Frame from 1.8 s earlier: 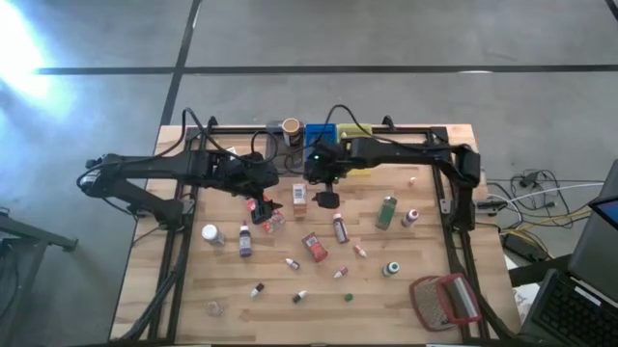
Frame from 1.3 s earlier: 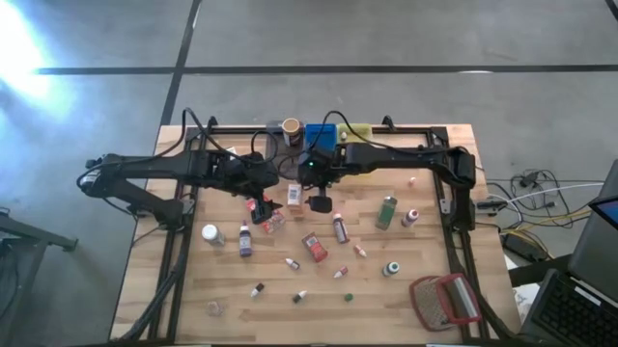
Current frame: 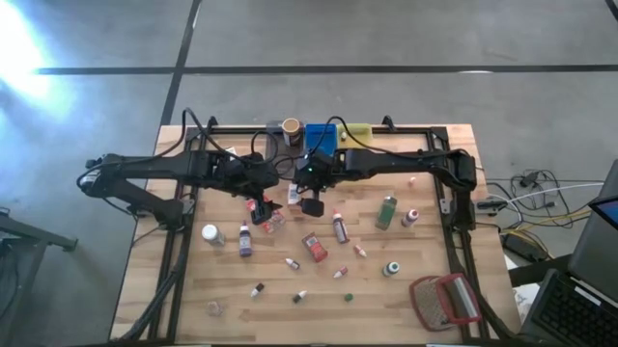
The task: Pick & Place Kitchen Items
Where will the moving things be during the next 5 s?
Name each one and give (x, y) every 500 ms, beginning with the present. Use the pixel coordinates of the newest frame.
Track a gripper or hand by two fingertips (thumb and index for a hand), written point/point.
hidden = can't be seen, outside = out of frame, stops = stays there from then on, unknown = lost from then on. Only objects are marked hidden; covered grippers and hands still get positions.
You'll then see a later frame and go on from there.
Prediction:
orange baking soda box: (295, 200) (295, 200) (295, 200) (295, 200) (295, 200) (296, 200) (296, 200) (299, 199) (309, 194) (318, 192) (326, 187)
robot's right gripper: (297, 204)/(299, 180) (296, 205)/(299, 181) (294, 207)/(296, 184) (293, 208)/(295, 186) (292, 211)/(295, 189) (291, 209)/(293, 192) (292, 210)/(293, 191) (293, 208)/(294, 190) (305, 202)/(306, 181) (319, 201)/(319, 183) (328, 195)/(327, 173)

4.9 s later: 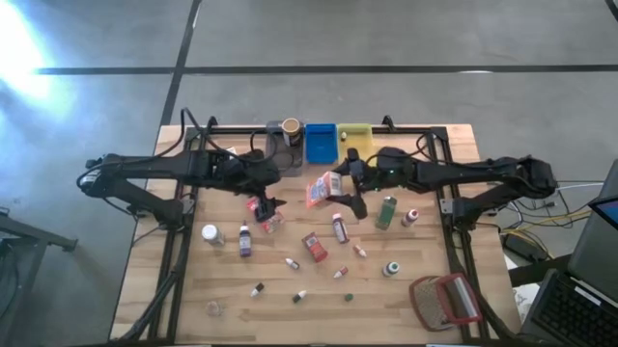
orange baking soda box: (324, 189) (335, 180) (347, 175) (353, 173) (358, 175) (361, 175) (360, 173) (356, 173) (351, 176) (351, 179) (352, 186)
robot's left gripper: (281, 177)/(287, 199) (298, 177)/(304, 199) (304, 171)/(310, 191) (316, 171)/(321, 175) (326, 184)/(333, 187) (335, 182)/(340, 186) (337, 181)/(343, 186) (339, 177)/(347, 180) (334, 184)/(344, 186) (338, 186)/(347, 189) (340, 186)/(348, 189)
robot's right gripper: (326, 197)/(325, 176) (340, 188)/(339, 166) (356, 184)/(353, 160) (365, 183)/(361, 158) (368, 183)/(363, 160) (372, 184)/(365, 158) (371, 181)/(364, 156) (366, 182)/(360, 157) (366, 186)/(359, 161) (366, 188)/(358, 165) (367, 194)/(358, 170)

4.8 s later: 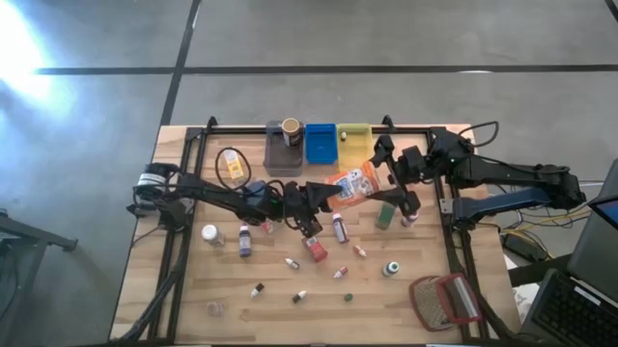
orange baking soda box: (352, 186) (352, 186) (351, 179) (348, 169) (345, 152) (337, 129) (325, 119) (322, 119) (322, 123) (321, 126) (321, 121)
robot's left gripper: (340, 186)/(348, 189) (342, 187)/(348, 190) (343, 187)/(348, 190) (341, 178)/(346, 181) (329, 144)/(335, 150) (329, 125)/(331, 135) (312, 112)/(314, 122) (312, 116)/(314, 124) (313, 120)/(315, 127) (312, 123)/(313, 130) (309, 111)/(311, 119)
robot's right gripper: (367, 193)/(358, 169) (366, 192)/(358, 169) (367, 194)/(357, 167) (380, 184)/(370, 156) (392, 170)/(388, 145) (390, 149)/(398, 127) (405, 136)/(422, 117) (418, 126)/(439, 110) (421, 148)/(438, 130) stops

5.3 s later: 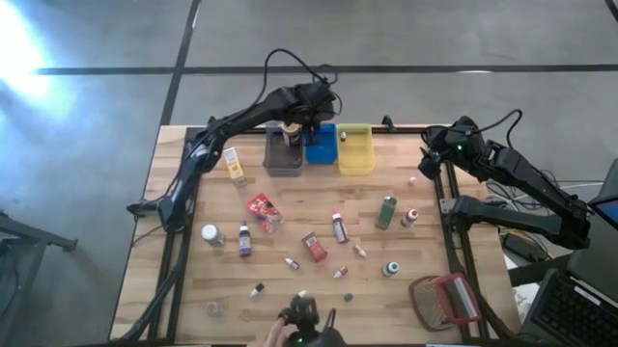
orange baking soda box: (321, 118) (320, 127) (320, 132) stops
human hand: (293, 330)/(282, 319) (297, 327)/(287, 317) (300, 326)/(291, 316) (302, 325)/(294, 315) (302, 325)/(293, 316) (301, 327)/(291, 321) (302, 325)/(291, 319) (302, 324)/(292, 317) (301, 325)/(289, 318) (292, 343)/(282, 336) outside
robot's left gripper: (311, 114)/(313, 122) (312, 124)/(313, 132) (313, 130)/(314, 138) (315, 128)/(315, 136) (316, 127)/(317, 135) (316, 126)/(317, 134) (316, 126)/(317, 135) (315, 122)/(316, 137) (315, 113)/(316, 128) (314, 106)/(316, 122) (321, 126)/(324, 143)

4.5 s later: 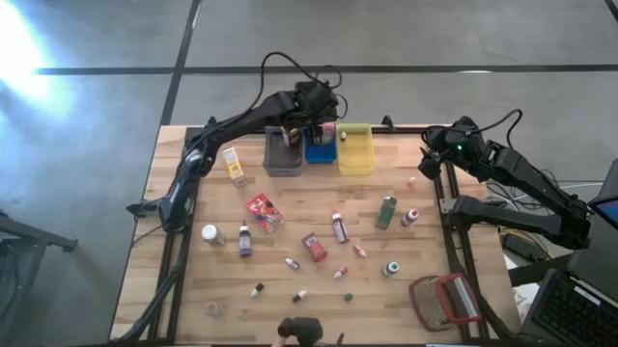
robot's left gripper: (314, 106)/(316, 122) (321, 125)/(324, 142) (321, 154)/(323, 171) (319, 202)/(313, 218) (319, 219)/(309, 236) (324, 232)/(314, 247) (329, 243)/(317, 256) (327, 244)/(314, 254) (325, 247)/(312, 257) (323, 248)/(311, 257) (328, 248)/(320, 255)

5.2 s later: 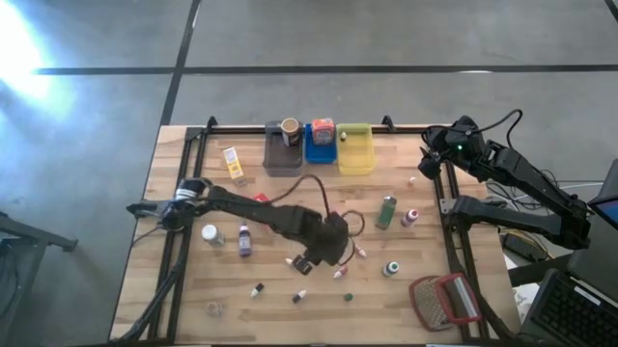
red spice tin: hidden (343, 225) (336, 207) (330, 190) (325, 179) (323, 183) (323, 185) stops
robot's left gripper: (335, 246)/(328, 254) (348, 217)/(345, 228) (328, 173)/(333, 181) (326, 169)/(332, 176) (325, 173)/(331, 179) (323, 177)/(329, 183) (322, 179)/(328, 186) (321, 181)/(329, 192) (316, 171)/(329, 187) (318, 152)/(333, 167) (314, 157)/(332, 171)

